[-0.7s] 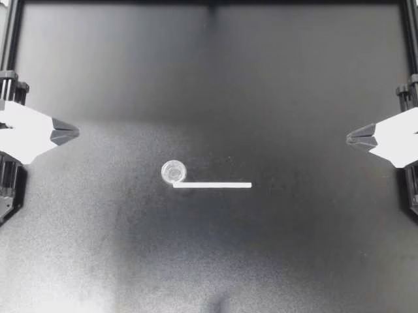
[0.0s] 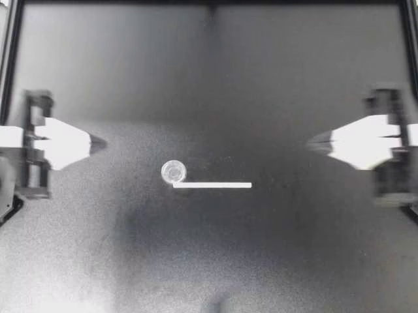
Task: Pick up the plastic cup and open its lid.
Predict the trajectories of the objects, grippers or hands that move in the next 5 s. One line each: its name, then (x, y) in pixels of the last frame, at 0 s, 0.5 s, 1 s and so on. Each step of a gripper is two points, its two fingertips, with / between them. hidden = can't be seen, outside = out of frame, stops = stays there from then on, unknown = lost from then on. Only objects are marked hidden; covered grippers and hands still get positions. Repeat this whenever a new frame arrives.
clear plastic cup with lid: (174, 172) (174, 172) (174, 172) (174, 172) (174, 172) (174, 172) (175, 173) (176, 174) (176, 174) (181, 169) (194, 159)
robot's left gripper: (96, 144)/(96, 144) (115, 148)/(116, 166) (130, 150)/(130, 179) (156, 158)/(155, 187) (159, 161)/(158, 189) (164, 162)/(163, 190) (166, 162)/(165, 190) (173, 162)/(172, 189) (175, 162)/(174, 189) (175, 167)/(175, 184) (190, 154)/(190, 172)
robot's right gripper: (315, 143)/(315, 143) (229, 148)/(229, 148) (198, 154)/(198, 154) (189, 159)/(189, 159) (182, 162)/(182, 162) (184, 170)/(184, 170) (189, 174)/(189, 174) (188, 175)/(188, 175) (187, 175)/(187, 175) (193, 176)/(193, 176) (231, 166)/(231, 166)

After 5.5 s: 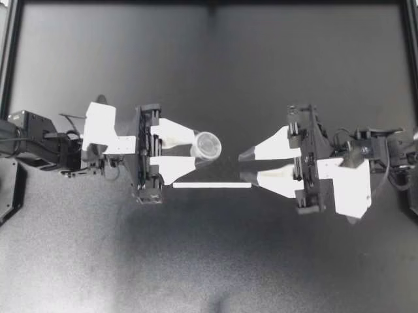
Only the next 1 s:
robot's right gripper: (249, 181)/(244, 150) (238, 153)/(240, 126) (225, 153)/(227, 126)

